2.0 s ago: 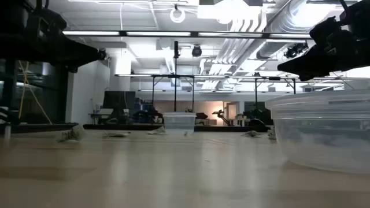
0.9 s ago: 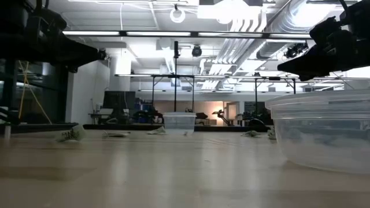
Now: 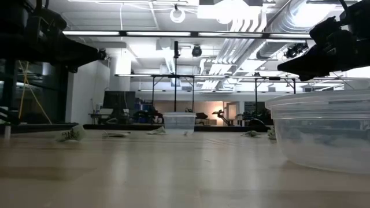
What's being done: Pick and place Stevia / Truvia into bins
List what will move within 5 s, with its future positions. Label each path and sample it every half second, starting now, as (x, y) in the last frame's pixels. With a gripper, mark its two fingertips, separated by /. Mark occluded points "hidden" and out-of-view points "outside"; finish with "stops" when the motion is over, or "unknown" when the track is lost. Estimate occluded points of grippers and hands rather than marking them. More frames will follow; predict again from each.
robot's left gripper: (101, 58)/(97, 53) (101, 58)/(97, 53) (101, 58)/(97, 53) (101, 58)/(97, 53) (101, 58)/(97, 53) (101, 58)/(97, 53) (101, 58)/(97, 53) (102, 55)/(100, 50) (102, 56)/(100, 51) (103, 50)/(100, 45) (102, 45)/(100, 41)
robot's right gripper: (278, 67)/(278, 67) (278, 67)/(278, 67) (278, 67)/(278, 67) (278, 67)/(278, 67) (278, 67)/(278, 67) (277, 68)/(277, 68) (276, 65)/(276, 65) (266, 56)/(268, 63) (262, 75)/(270, 84) (301, 109)/(314, 115) (307, 127)/(322, 130)

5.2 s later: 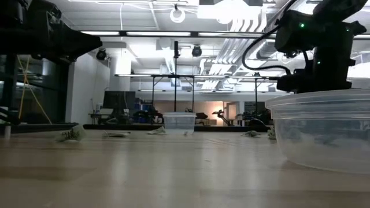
green Stevia packet: (327, 139) (327, 139) (319, 131) (310, 123) (299, 74) (306, 58) (327, 112) (328, 150) stops
robot's right gripper: (310, 134)/(326, 136) (315, 141)/(332, 142) (325, 143)/(332, 143) (302, 133)/(303, 134) (244, 37)/(244, 38) (299, 58)/(298, 59) (294, 83)/(295, 96) (247, 82)/(256, 95) (229, 94)/(238, 104) (270, 121)/(279, 122) (263, 120)/(272, 120)

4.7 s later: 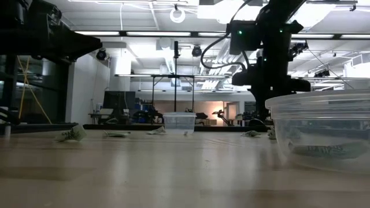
green Stevia packet: (278, 133) (278, 133) (278, 133) (278, 133) (269, 117) (264, 86) (307, 61) (324, 126) (325, 143) stops
robot's right gripper: (264, 120)/(272, 120) (265, 124)/(274, 124) (269, 134)/(278, 132) (273, 135)/(276, 134) (272, 131)/(273, 131) (260, 88)/(260, 88) (305, 61)/(305, 61) (312, 58)/(309, 66) (267, 95)/(269, 99) (258, 109)/(263, 108) (241, 112)/(246, 113)

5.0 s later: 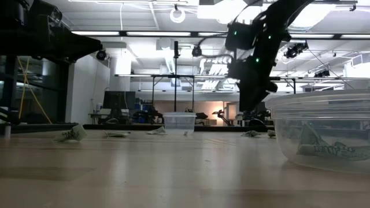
green Stevia packet: (251, 133) (251, 133) (245, 131) (239, 128) (264, 131) (289, 134) (309, 137) stops
robot's right gripper: (241, 112)/(246, 113) (246, 129)/(251, 128) (248, 136)/(251, 135) (237, 130)/(237, 130) (250, 72)/(250, 72) (318, 60)/(316, 64) (268, 69)/(267, 79) (252, 110)/(260, 112) (263, 128)/(272, 128) (268, 133)/(276, 131) (269, 138)/(275, 137)

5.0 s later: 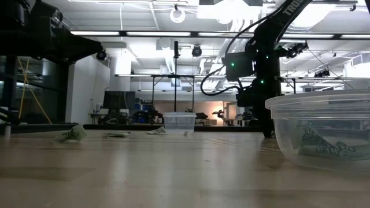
pale Truvia packet: (274, 133) (274, 133) (190, 94) (182, 106) (181, 132) stops
robot's right gripper: (269, 138)/(275, 137) (268, 137)/(269, 137) (185, 90)/(185, 90) (179, 99)/(180, 100) (182, 87)/(187, 92) (273, 101)/(277, 98) (296, 128)/(299, 123) (288, 131)/(291, 126) (289, 131)/(291, 127) (297, 136)/(297, 132) (296, 137)/(298, 133)

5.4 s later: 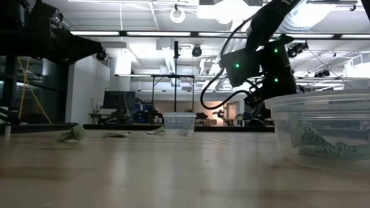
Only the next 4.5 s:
pale Truvia packet: hidden (221, 107) (186, 92) (182, 101) (178, 115) (175, 129) stops
pale Truvia packet: hidden hidden hidden hidden hidden hidden hidden hidden (208, 96) (182, 96)
robot's right gripper: (298, 134)/(298, 134) (226, 109)/(226, 109) (187, 94)/(187, 94) (182, 96)/(182, 96) (204, 99)/(207, 101) (292, 121)/(300, 118) (292, 138)/(300, 136) (286, 135)/(287, 134) (200, 99)/(201, 99) (182, 95)/(182, 95)

